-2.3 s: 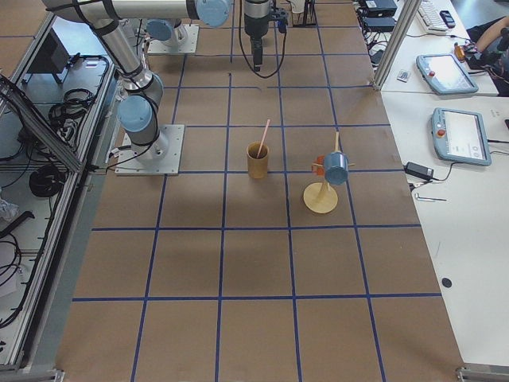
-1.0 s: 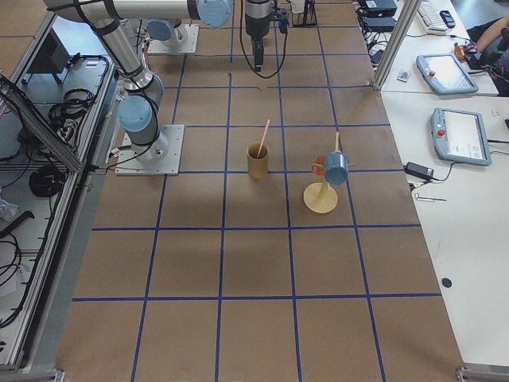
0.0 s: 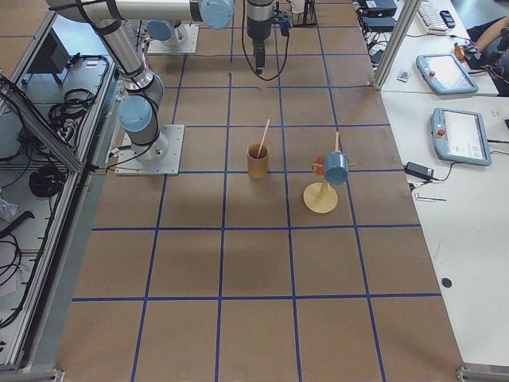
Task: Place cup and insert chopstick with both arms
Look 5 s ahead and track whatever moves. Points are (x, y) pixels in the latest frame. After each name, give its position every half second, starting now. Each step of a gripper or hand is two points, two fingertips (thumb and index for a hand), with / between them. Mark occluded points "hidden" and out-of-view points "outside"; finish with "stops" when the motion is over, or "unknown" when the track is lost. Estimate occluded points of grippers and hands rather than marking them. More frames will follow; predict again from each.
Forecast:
right gripper: (260, 73)/(260, 67) (266, 82)/(263, 75) (271, 91)/(266, 83) (277, 99)/(269, 91) (278, 117)/(266, 107) (276, 123)/(265, 114) (273, 125)/(266, 119) (271, 126)/(267, 124) stops

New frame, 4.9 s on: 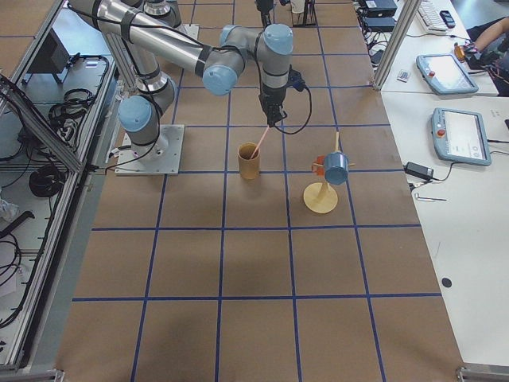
pink chopstick: (258, 144) (261, 135) (271, 121) (288, 100) (300, 78) (295, 57) (289, 44) (286, 48) (284, 53) (283, 58) (282, 63)
right gripper: (272, 126)/(269, 123) (275, 116)/(272, 114) (284, 101)/(281, 98) (298, 80)/(295, 78) (307, 58)/(303, 57) (300, 37)/(297, 36) (293, 24)/(290, 24) (290, 28)/(287, 27) (289, 34)/(286, 32) (288, 42)/(286, 38) (288, 49)/(285, 44)
left gripper: (266, 28)/(266, 23) outside outside (282, 68)/(282, 63) outside outside outside outside outside outside outside
person's hand: outside outside outside (49, 211)/(56, 209) (50, 221)/(61, 220) (44, 224)/(57, 224) (43, 222)/(55, 222) (55, 214)/(64, 216) (57, 213)/(64, 213) outside outside

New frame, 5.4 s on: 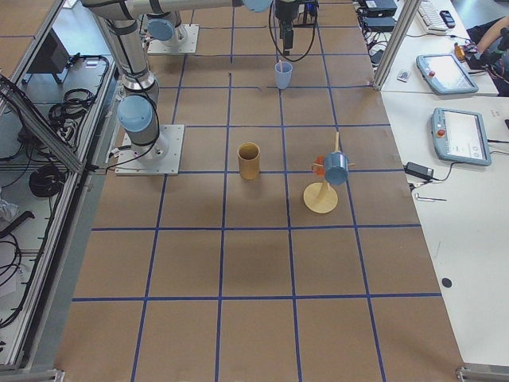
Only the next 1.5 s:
right gripper: (287, 55)/(285, 48) (277, 61)/(275, 53) (266, 66)/(266, 58) (261, 69)/(261, 61)

